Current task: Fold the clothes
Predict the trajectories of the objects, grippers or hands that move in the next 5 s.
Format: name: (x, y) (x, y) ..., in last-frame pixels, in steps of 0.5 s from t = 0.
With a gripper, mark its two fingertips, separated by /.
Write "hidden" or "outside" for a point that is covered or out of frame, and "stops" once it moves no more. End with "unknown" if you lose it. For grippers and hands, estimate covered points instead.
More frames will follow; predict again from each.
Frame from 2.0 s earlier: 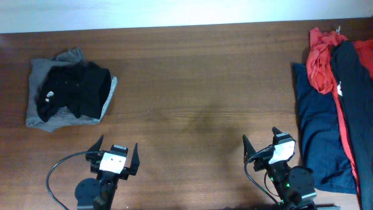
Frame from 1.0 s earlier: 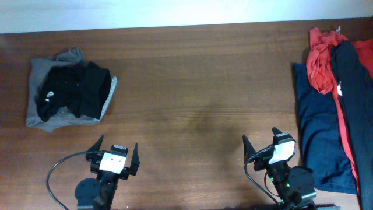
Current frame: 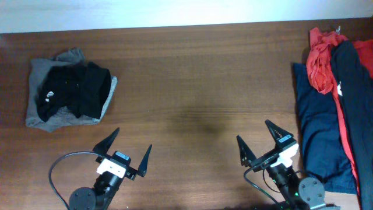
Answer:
dark green Nike T-shirt: (357, 111) (357, 111) (357, 111) (357, 111) (357, 111) (344, 108) (282, 102) (263, 109) (255, 112) (231, 117) (194, 120)
robot's left gripper: (119, 128)/(150, 143) (111, 92)/(142, 99) (120, 86)/(148, 89) (121, 85)/(147, 88) (122, 84)/(146, 87) (123, 82)/(145, 85) (92, 72)/(127, 79) (112, 73)/(138, 78) (171, 95)/(182, 98) (127, 107)/(127, 107) (119, 81)/(134, 81)
robot's right gripper: (240, 135)/(267, 120) (230, 100)/(257, 93) (314, 58)/(339, 74) (361, 71)/outside (360, 87)/(360, 87) (340, 35)/(340, 35) (185, 73)/(186, 73) (227, 65)/(241, 68) (265, 74)/(279, 81) (266, 74)/(281, 81) (252, 81)/(268, 86)

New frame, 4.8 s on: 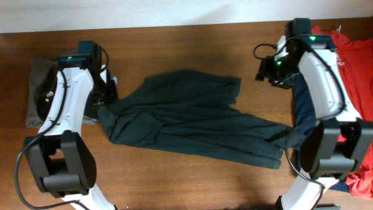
dark green Nike T-shirt: (194, 120) (194, 120) (191, 118) (169, 103) (172, 97) (175, 91) (178, 85) (178, 85) (178, 85) (179, 83) (177, 88)
robot's left gripper: (101, 104)/(111, 102) (155, 66)/(168, 71) (159, 71)/(159, 71) (110, 57)/(110, 57) (111, 58)/(111, 58) (110, 55)/(110, 55) (109, 58)/(117, 56) (136, 88)/(147, 86) (140, 89)/(152, 90) (153, 98)/(153, 98) (138, 87)/(138, 87)
robot's right gripper: (256, 78)/(272, 83) (252, 83)/(268, 88) (252, 83)/(268, 88) (248, 90)/(266, 93) (265, 106)/(283, 112) (270, 73)/(270, 73) (276, 56)/(295, 62) (236, 63)/(251, 68) (237, 74)/(252, 80) (237, 75)/(252, 80) (244, 75)/(257, 81)

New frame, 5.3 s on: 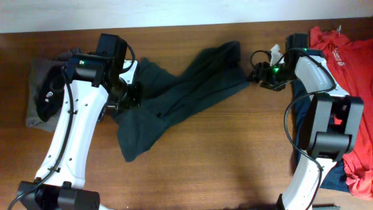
dark green Nike T-shirt: (171, 97) (170, 97) (195, 95) (195, 95) (195, 95) (195, 95) (193, 93) (188, 85) (185, 84) (188, 78) (193, 74)
robot's left gripper: (135, 100)/(135, 100) (134, 97)/(136, 97) (137, 106)/(148, 106) (170, 118)/(182, 124) (170, 116)/(170, 116) (168, 109)/(179, 116) (170, 106)/(170, 106) (108, 66)/(108, 66) (107, 65)/(107, 65) (86, 55)/(86, 55) outside
robot's right gripper: (246, 79)/(259, 85) (237, 76)/(240, 76) (273, 67)/(273, 67) (272, 68)/(272, 68) (272, 68)/(272, 68) (260, 76)/(280, 82) (259, 78)/(279, 84) (253, 92)/(272, 98) (250, 108)/(250, 108) (300, 39)/(300, 39) outside

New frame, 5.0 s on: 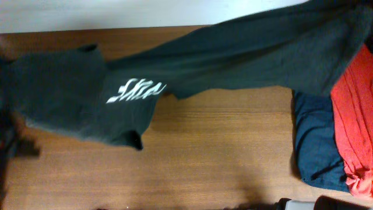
dark green Nike T-shirt: (192, 71) (197, 107) (202, 110) (208, 111) (207, 109) (206, 106) (204, 103) (201, 101) (199, 98) stops
robot's left gripper: outside (38, 27)/(38, 27) (139, 16)/(142, 16) (106, 16)/(132, 22) (146, 92)/(146, 92) (137, 69)/(137, 69) (110, 34)/(126, 32) (90, 28)/(121, 26) (89, 122)/(124, 117) (134, 172)/(153, 165) (141, 160)/(142, 159)
robot's right gripper: outside (352, 21)/(353, 21) (273, 21)/(281, 25) (297, 40)/(314, 51) (296, 54)/(299, 55) (294, 57)/(296, 59) (279, 63)/(287, 66) (293, 52)/(306, 56) (298, 48)/(315, 54) stops

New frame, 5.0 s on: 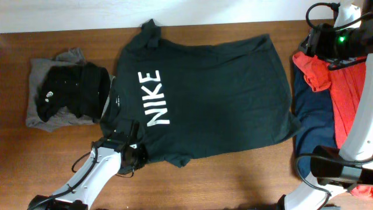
robot's left gripper: (142, 161)/(142, 161) (139, 138)/(139, 138) (139, 147)/(144, 146) (157, 153)/(175, 155) (169, 167)/(169, 167) (165, 124)/(172, 127) (168, 141)/(183, 148) (166, 146)/(180, 155) (165, 165)/(165, 165) (136, 151)/(138, 151) (144, 142)/(153, 143)

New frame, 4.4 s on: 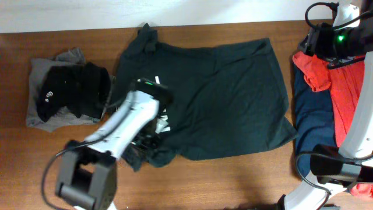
robot's left gripper: (147, 157)/(147, 157) (134, 136)/(145, 138) (161, 156)/(173, 161) (164, 168)/(164, 168) (175, 139)/(175, 139) (174, 127)/(178, 129) (183, 149)/(192, 157) (181, 155)/(183, 158) (178, 156)/(178, 156) (145, 121)/(157, 125) (160, 131)/(173, 139)

